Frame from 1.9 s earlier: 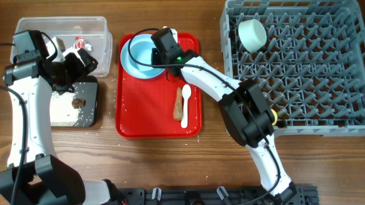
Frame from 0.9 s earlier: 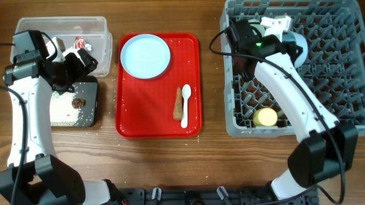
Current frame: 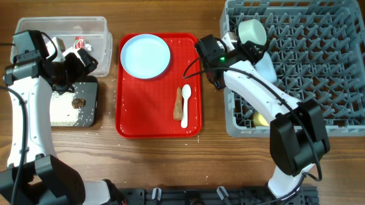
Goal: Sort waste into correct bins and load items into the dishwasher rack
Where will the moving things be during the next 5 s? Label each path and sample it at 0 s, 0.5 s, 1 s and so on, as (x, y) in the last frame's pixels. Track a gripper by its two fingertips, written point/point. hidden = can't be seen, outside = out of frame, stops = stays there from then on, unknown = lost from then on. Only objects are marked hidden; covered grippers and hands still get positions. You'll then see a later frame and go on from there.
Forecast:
light blue bowl: (263, 69) hidden (257, 77) stops
light blue plate: (145, 56) (145, 56) (145, 56) (145, 58) (174, 26) (313, 47) (298, 54) (294, 56) (295, 54) stops
brownish carrot: (178, 104) (178, 104) (178, 104) (178, 104) (178, 104) (178, 104) (178, 104) (178, 104) (178, 104) (176, 104) (139, 105)
robot's left gripper: (75, 79)/(97, 62) (75, 79)/(97, 62) (75, 79)/(97, 62) (75, 79)/(97, 62) (75, 79)/(97, 62) (75, 79)/(97, 62) (75, 79)/(97, 62) (75, 79)/(97, 62) (146, 75)/(172, 76) (172, 99)/(181, 101) (151, 100)/(153, 100)
robot's right gripper: (253, 61)/(265, 47) (188, 54)/(213, 40) (157, 54)/(172, 55) (168, 64)/(169, 64) (203, 23)/(203, 23) (345, 16)/(345, 16) (310, 31)/(310, 31) outside (253, 28)/(283, 29) (253, 30)/(283, 31) (251, 26)/(280, 29)

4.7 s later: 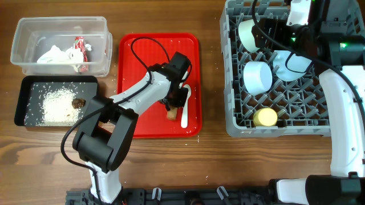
brownish carrot: (173, 104) (116, 106) (71, 108) (73, 110) stops
white plastic spoon: (185, 106) (185, 106) (185, 106) (185, 106) (187, 105) (222, 97) (300, 80) (297, 99) (292, 105) stops
robot's left gripper: (174, 101)/(178, 102) (106, 84)/(108, 83) (69, 112)/(72, 107) (61, 100)/(73, 82) (68, 92)/(87, 71) stops
robot's right gripper: (253, 30)/(283, 31) (222, 31)/(250, 30) (177, 66)/(201, 61) (184, 88)/(199, 85) (183, 103)/(191, 100) (193, 99)/(194, 98) (302, 57)/(303, 58) (312, 87)/(318, 105) (251, 79)/(272, 91) (256, 68)/(284, 72) (247, 108)/(278, 98)

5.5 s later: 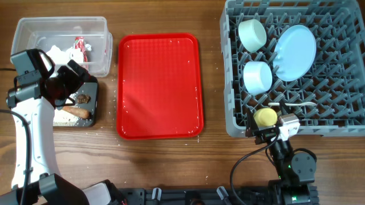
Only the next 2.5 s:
robot's left gripper: (68, 92)/(87, 71) (68, 92)/(87, 71) (83, 91)/(110, 85) (91, 109)/(119, 107) (96, 109)/(124, 108) (96, 109)/(124, 108)

